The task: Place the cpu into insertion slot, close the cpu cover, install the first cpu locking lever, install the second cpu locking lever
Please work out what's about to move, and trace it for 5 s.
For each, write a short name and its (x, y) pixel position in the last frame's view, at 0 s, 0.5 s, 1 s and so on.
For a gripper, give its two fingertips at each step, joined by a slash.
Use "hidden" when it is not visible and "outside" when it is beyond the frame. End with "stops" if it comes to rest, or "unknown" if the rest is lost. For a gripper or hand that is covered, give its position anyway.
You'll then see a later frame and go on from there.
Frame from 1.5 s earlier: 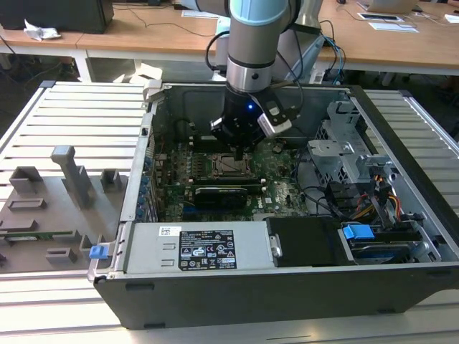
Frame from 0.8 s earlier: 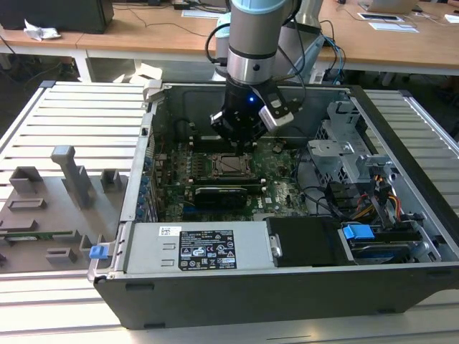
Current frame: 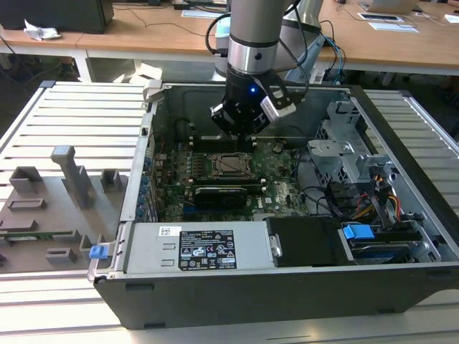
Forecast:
gripper: (240, 149)/(239, 149) (240, 145)/(240, 145) (240, 142)/(240, 142) (241, 139)/(240, 139) (241, 139)/(240, 139) (241, 139)/(240, 139) (241, 141)/(241, 141) (242, 144)/(241, 144) (242, 147)/(242, 147) (242, 150)/(242, 150) (243, 153)/(243, 153)

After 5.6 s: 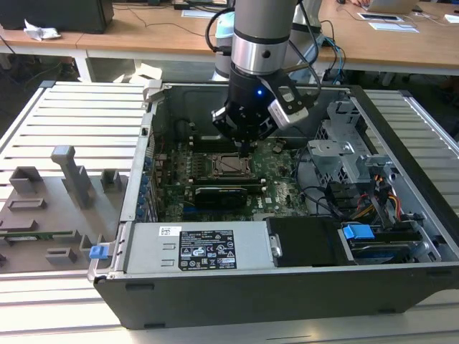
gripper: (243, 156)/(243, 156) (243, 159)/(243, 159) (242, 160)/(242, 160) (241, 153)/(241, 153) (242, 158)/(241, 158) (242, 161)/(242, 161) (242, 162)/(241, 162) (241, 164)/(241, 164) (240, 169)/(239, 169) (224, 175)/(224, 175) (215, 177)/(215, 177)

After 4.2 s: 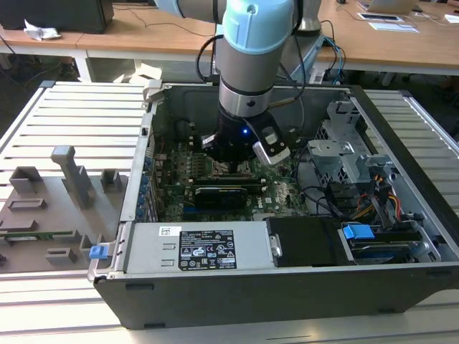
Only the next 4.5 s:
metal cpu locking lever: (229, 166) (229, 166) (229, 166) (229, 166) (229, 166) (231, 165) (233, 165) (237, 164) (241, 164) (243, 165)
gripper: (234, 171)/(234, 171) (220, 176)/(220, 176) (213, 178)/(212, 178) (211, 178)/(210, 178) (210, 177)/(210, 177) (211, 174)/(211, 174) (225, 170)/(225, 170) (232, 169)/(232, 169) (238, 173)/(238, 173) (239, 171)/(239, 171)

